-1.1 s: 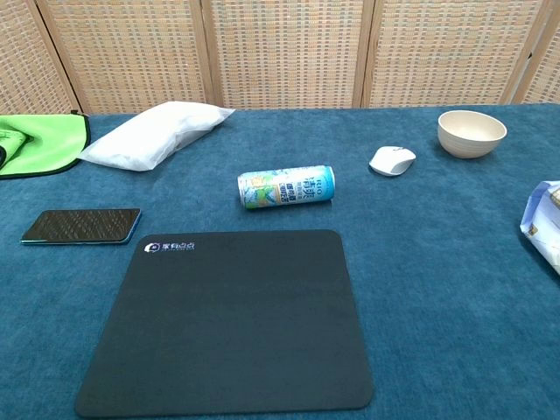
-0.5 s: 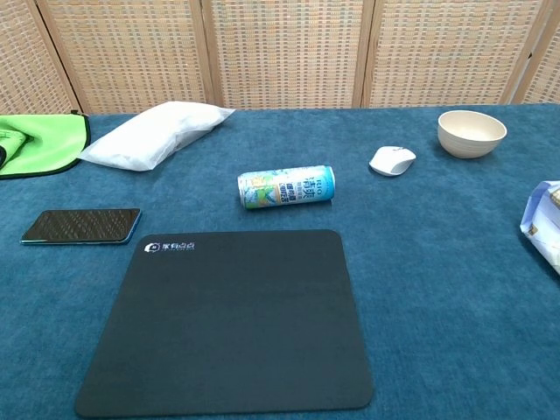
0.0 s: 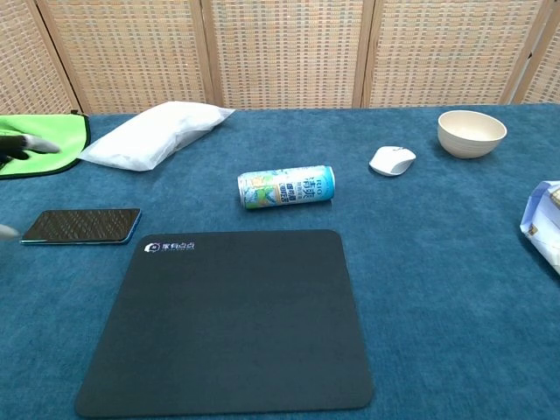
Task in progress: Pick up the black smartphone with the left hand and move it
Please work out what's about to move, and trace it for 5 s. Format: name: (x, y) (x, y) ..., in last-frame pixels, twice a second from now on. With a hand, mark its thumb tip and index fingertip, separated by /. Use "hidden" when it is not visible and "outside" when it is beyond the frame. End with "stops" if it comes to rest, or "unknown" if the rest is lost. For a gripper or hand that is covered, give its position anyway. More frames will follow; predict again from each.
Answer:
black smartphone with blue back: (82, 226) (82, 226) (82, 226) (82, 226) (81, 224) (96, 214) (148, 201) (188, 193) (186, 184) (153, 200) (112, 234)
left robot hand: (17, 234)/(59, 150) (95, 239)/(123, 185) (122, 245)/(142, 204) (125, 247)/(142, 206) (121, 244)/(136, 205) (131, 232)/(145, 190) (177, 209)/(187, 166) (207, 179)/(215, 144) (188, 157)/(199, 129) outside outside

